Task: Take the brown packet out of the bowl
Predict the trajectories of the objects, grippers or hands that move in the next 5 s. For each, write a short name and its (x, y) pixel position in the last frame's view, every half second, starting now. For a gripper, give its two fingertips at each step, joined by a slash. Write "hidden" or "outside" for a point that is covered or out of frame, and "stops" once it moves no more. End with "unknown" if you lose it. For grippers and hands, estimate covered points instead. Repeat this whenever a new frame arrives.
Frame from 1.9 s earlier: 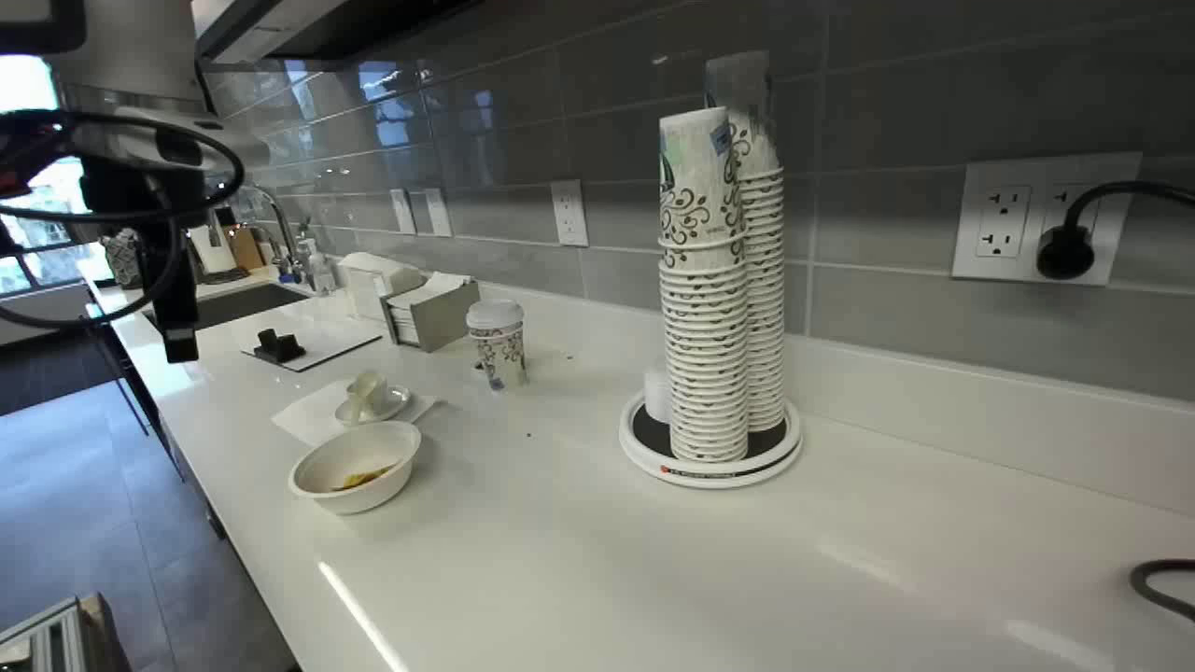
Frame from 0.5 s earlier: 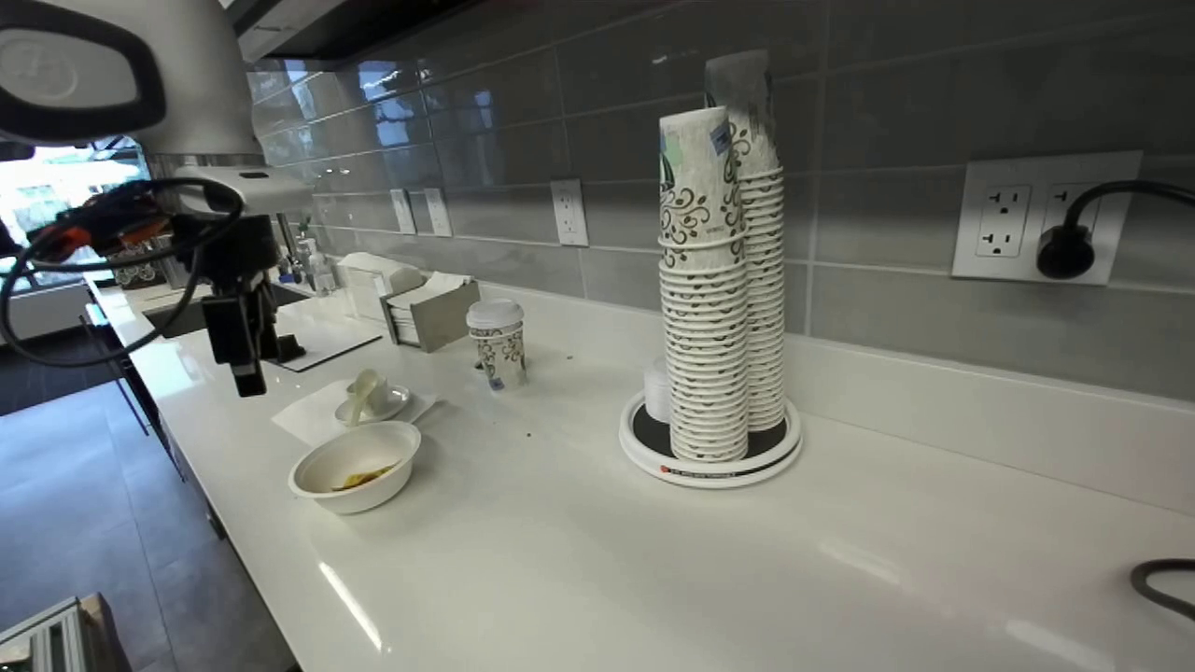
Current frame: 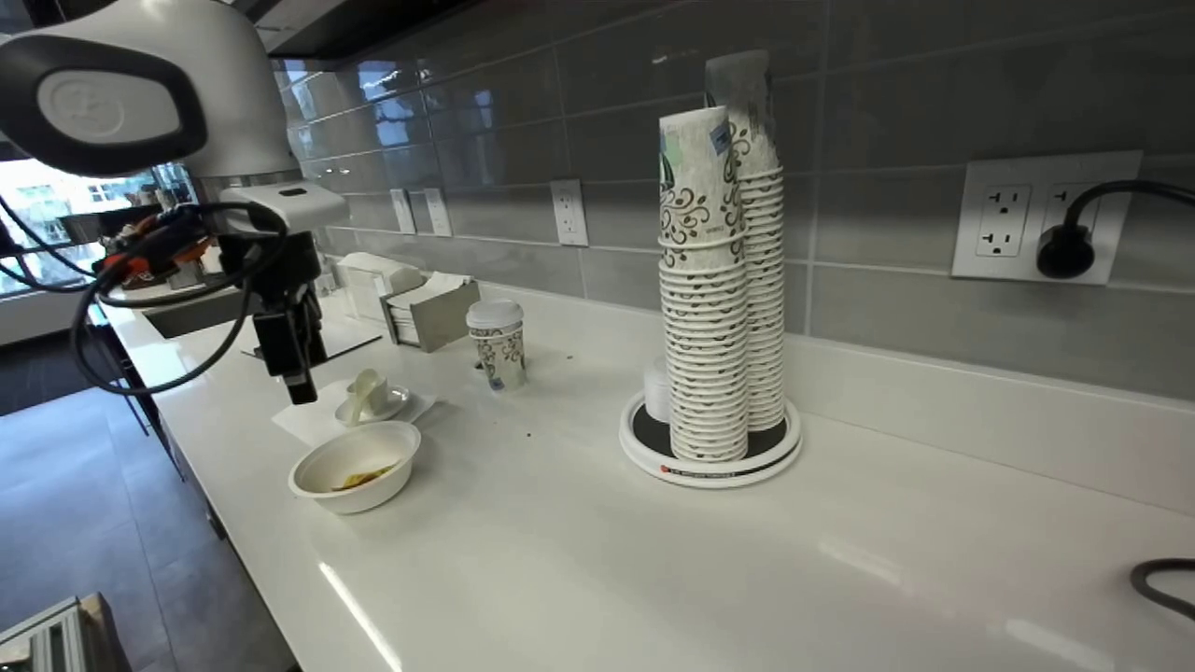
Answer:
gripper: (307, 401)/(319, 366) (316, 401)/(324, 367) (349, 436)/(348, 399) (344, 472)/(347, 431) (341, 488)/(345, 458) (341, 490)/(344, 470) (342, 491)/(344, 474) stops

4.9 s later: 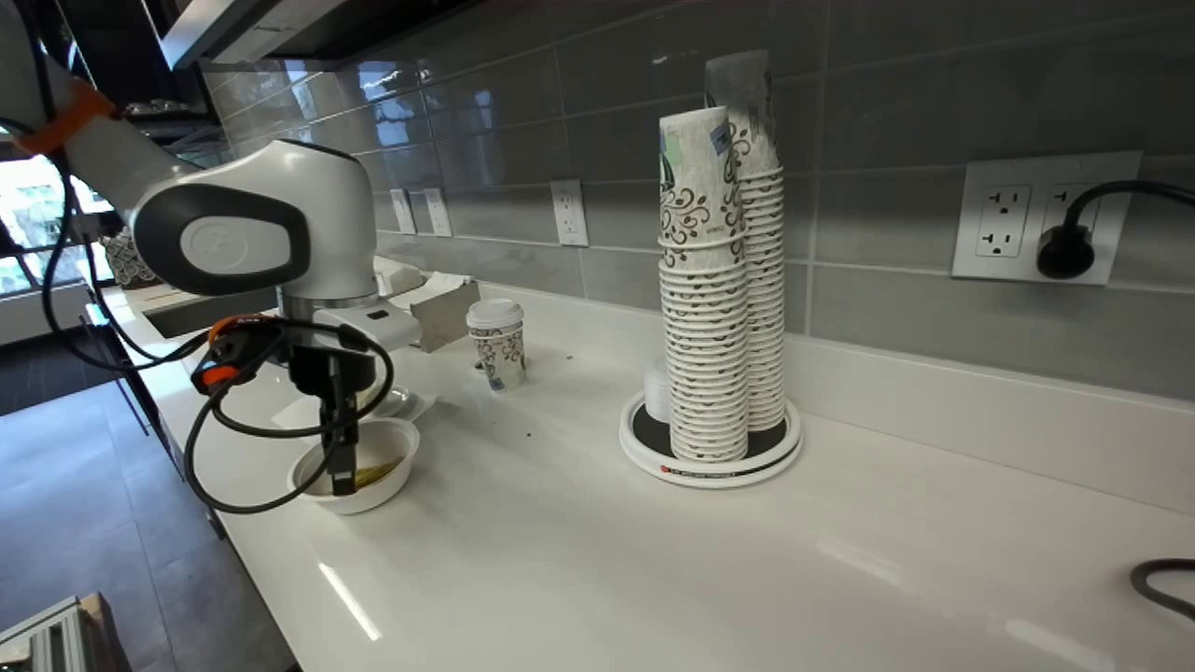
brown packet: (357, 480) (357, 482) (357, 482) (358, 480) (360, 477) (367, 462) (376, 443) (387, 423) (456, 407) (464, 445) (466, 465)
gripper: (344, 495)/(344, 482) (355, 486)/(355, 474) (353, 488)/(353, 478) (353, 493)/(351, 485) (349, 491)/(348, 487) (349, 488)/(349, 488) (356, 466)/(356, 465) (367, 415)/(367, 415) (435, 403)/(436, 403) (444, 441)/(444, 440) (440, 494)/(445, 478)

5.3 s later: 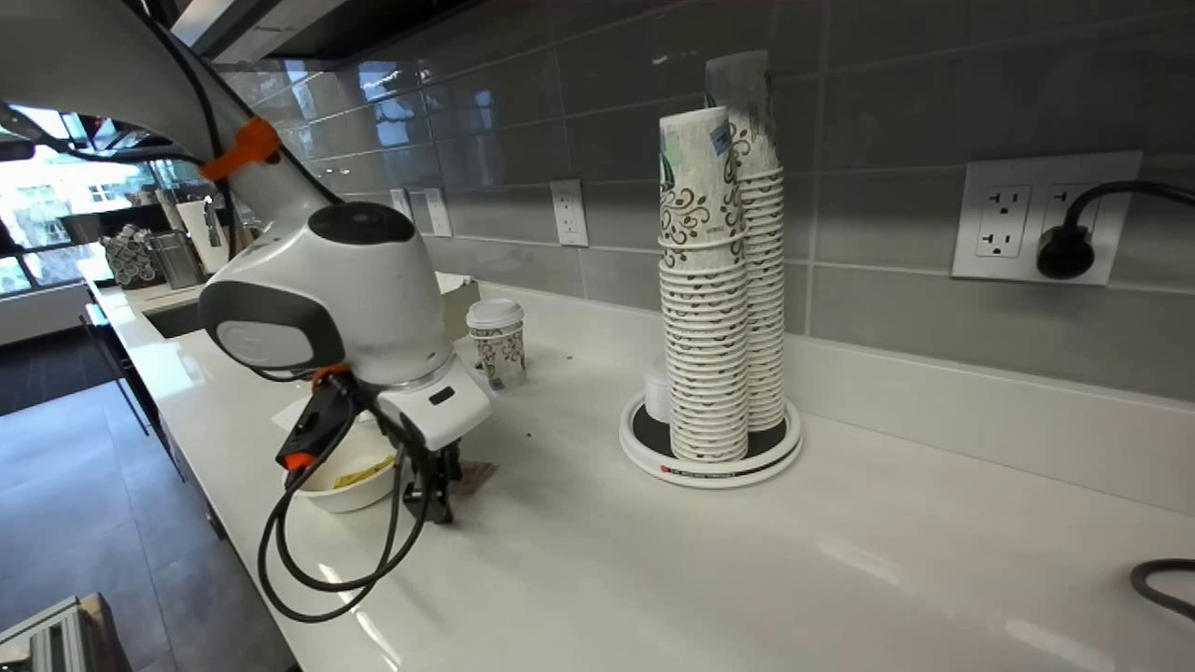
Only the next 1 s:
gripper: (443, 523)/(451, 484) (471, 552)/(478, 493) (528, 473)/(524, 431)

